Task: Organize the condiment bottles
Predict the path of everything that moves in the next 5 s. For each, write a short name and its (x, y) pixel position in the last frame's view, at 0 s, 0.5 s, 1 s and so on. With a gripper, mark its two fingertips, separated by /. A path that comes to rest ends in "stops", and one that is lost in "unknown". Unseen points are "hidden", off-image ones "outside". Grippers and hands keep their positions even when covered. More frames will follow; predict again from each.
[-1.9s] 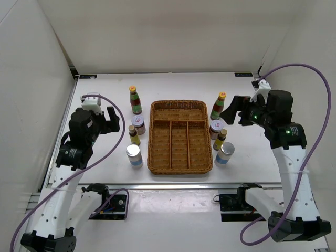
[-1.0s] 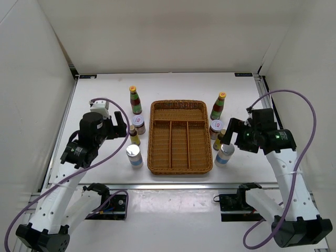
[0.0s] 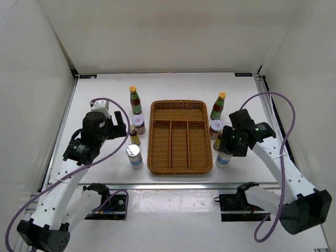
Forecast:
silver-lidded shaker with blue label: (225, 155) (218, 131) (201, 129) (196, 127) (196, 127) (196, 127) (196, 127) (196, 127) hidden hidden hidden
silver-lidded shaker with blue label: (134, 156) (134, 156) (134, 156) (134, 156) (134, 156) (134, 156) (134, 150) (158, 131) (195, 139) (200, 141) (199, 142)
robot's left gripper: (106, 127)/(125, 125) (107, 127)/(125, 125) (108, 127)/(126, 126) (113, 129)/(130, 128) (124, 138)/(140, 137) (126, 150)/(144, 148) (127, 148)/(140, 147) (152, 124)/(166, 126) (194, 129)/(207, 133) (195, 136)/(207, 141) (195, 134)/(211, 140)
robot's right gripper: (220, 151)/(232, 154) (214, 128)/(227, 131) (192, 125)/(204, 125) (188, 124)/(206, 124) (189, 114)/(209, 114) (190, 119)/(209, 118) (194, 121)/(213, 120) (215, 115)/(236, 116) (228, 115)/(249, 120) (222, 128)/(240, 133) (221, 131)/(235, 134)

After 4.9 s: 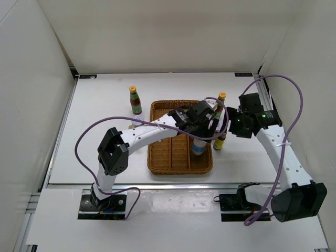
small yellow-label bottle: (220, 140) (220, 140) (220, 139) (218, 125) (206, 110) (184, 125) (181, 127) stops
small yellow-label bottle: (134, 136) (134, 136) (134, 136) (134, 136) (134, 136) (134, 136) (134, 136) (134, 136) (134, 136) (136, 132) (147, 127)
robot's left gripper: (196, 134)/(211, 140) (194, 129)/(211, 135) (163, 107)/(182, 113) (102, 115)/(122, 114) (100, 123)/(120, 121) (104, 125)/(123, 123) (108, 124)/(127, 123) (114, 124)/(132, 125) (125, 129)/(142, 130) (131, 127)/(136, 127) (141, 113)/(147, 115)
robot's right gripper: (221, 131)/(237, 135) (219, 132)/(231, 135) (221, 132)/(227, 133) (227, 120)/(233, 121) (203, 105)/(209, 104) (177, 121)/(183, 119) (173, 121)/(185, 117) (175, 116)/(189, 112) (180, 109)/(195, 105) (186, 114)/(203, 110) (195, 109)/(212, 106)

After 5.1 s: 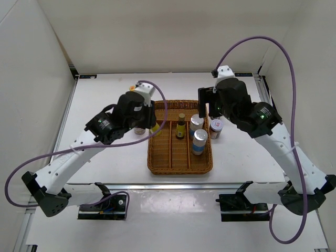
small yellow-label bottle: (154, 125) (172, 138) (182, 146) stops
short white-lidded jar: (139, 125) (139, 125) (139, 125) (139, 125) (139, 125) (139, 125) (139, 125) (139, 125) (139, 123) (154, 118) (162, 127)
robot's left gripper: (150, 116)/(156, 118) (179, 137)/(185, 141) (183, 138)/(188, 142) (180, 135)/(193, 143) (175, 124)/(192, 134) (128, 95)/(148, 97) (131, 114)/(147, 113) (132, 120)/(147, 118) (132, 120)/(144, 120) (149, 109)/(161, 109) (156, 123)/(168, 124)
robot's right gripper: (198, 106)/(217, 102) (208, 107)/(228, 104) (219, 111)/(240, 108) (232, 120)/(254, 120) (225, 123)/(247, 122) (221, 122)/(244, 121) (217, 122)/(239, 120) (218, 123)/(241, 121) (219, 123)/(242, 121) (221, 123)/(244, 121) (221, 126)/(245, 125)

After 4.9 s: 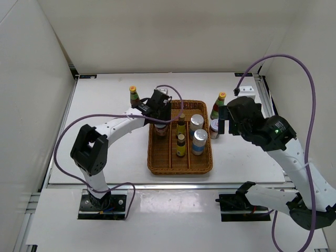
short white-lidded jar: (216, 129) (216, 129) (216, 129) (216, 129) (216, 129) (218, 131) (221, 119) (187, 131) (164, 144) (159, 146) (159, 146)
robot's left gripper: (156, 120)/(168, 121) (155, 123)/(171, 124) (149, 107)/(167, 108) (117, 105)/(136, 105) (113, 108)/(132, 108) (113, 109)/(132, 109) (113, 109)/(131, 109) (110, 110)/(129, 109) (96, 111)/(115, 107) stops
robot's right gripper: (222, 125)/(245, 124) (219, 134)/(241, 134) (217, 124)/(238, 127) (210, 122)/(227, 125) (210, 123)/(225, 126) (212, 123)/(224, 126) (225, 111)/(239, 114) (176, 125)/(188, 119) (157, 142)/(168, 135) (150, 145)/(160, 138) (148, 136)/(164, 127)

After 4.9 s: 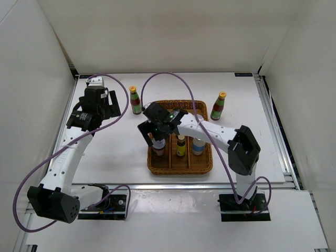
green-label sauce bottle with yellow cap: (218, 107) (218, 107) (218, 107) (218, 107) (218, 108) (210, 107) (200, 104) (196, 107) stops
green-label sauce bottle with yellow cap: (135, 101) (135, 101) (135, 101) (135, 101) (135, 101) (135, 101) (135, 101) (135, 101) (135, 101) (135, 101) (142, 95)
robot's left gripper: (96, 113)/(115, 109) (99, 116)/(118, 113) (101, 116)/(120, 113) (102, 117)/(121, 114) (103, 117)/(121, 114) (104, 118)/(122, 114) (104, 117)/(122, 114) (105, 116)/(123, 113) (118, 102)/(134, 98) (128, 96)/(143, 94) (132, 91)/(140, 90)
robot's right gripper: (149, 143)/(164, 133) (198, 84)/(220, 82) (211, 93)/(229, 93) (213, 93)/(228, 95) (218, 95)/(223, 96) (208, 85)/(214, 84) (196, 90)/(202, 89) (191, 94)/(199, 93) (189, 83)/(208, 81) (199, 78)/(220, 74) (201, 85)/(221, 79)

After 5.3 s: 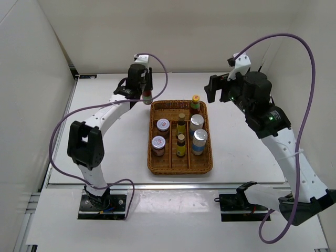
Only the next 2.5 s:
green-label sauce bottle with yellow cap: (146, 91) (160, 91) (164, 94) (166, 105) (162, 108) (161, 108)
robot's left gripper: (143, 81)/(150, 81) (158, 82)/(166, 83) (162, 84)/(169, 85) (165, 94)/(173, 96) (157, 95)/(172, 99) (156, 78)/(173, 81)
robot's right gripper: (206, 87)/(227, 81) (209, 101)/(230, 96) (210, 109)/(230, 104) (209, 111)/(229, 107) (210, 112)/(229, 108) (211, 116)/(231, 113)

